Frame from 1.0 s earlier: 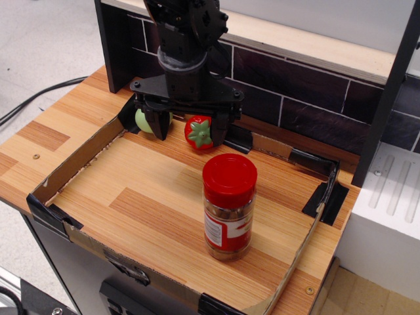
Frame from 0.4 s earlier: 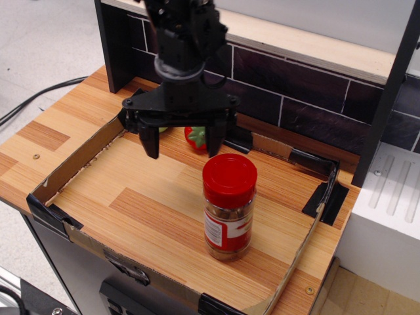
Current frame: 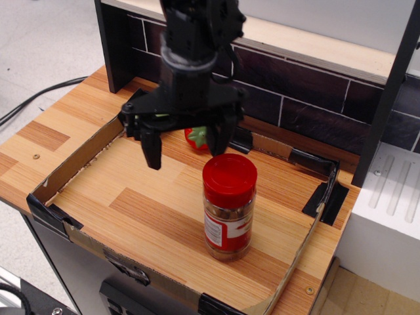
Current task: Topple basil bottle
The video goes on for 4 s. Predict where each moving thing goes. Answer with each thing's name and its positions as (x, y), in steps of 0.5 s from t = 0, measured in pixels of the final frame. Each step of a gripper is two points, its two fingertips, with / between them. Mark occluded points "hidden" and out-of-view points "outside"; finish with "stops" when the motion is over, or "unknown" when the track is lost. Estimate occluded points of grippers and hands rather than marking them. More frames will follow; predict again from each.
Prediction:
basil bottle with red cap: (229, 206) (229, 206) (229, 206) (236, 207) (239, 203) (236, 204) (235, 216) (231, 231) (233, 230)
black robot gripper: (155, 168)/(217, 156) (182, 185)/(235, 160) (198, 201)/(241, 168) (211, 205)/(246, 170) (213, 203)/(247, 166) (197, 196)/(234, 159) (183, 204)/(219, 171) (172, 215)/(209, 184) (167, 199)/(207, 167)

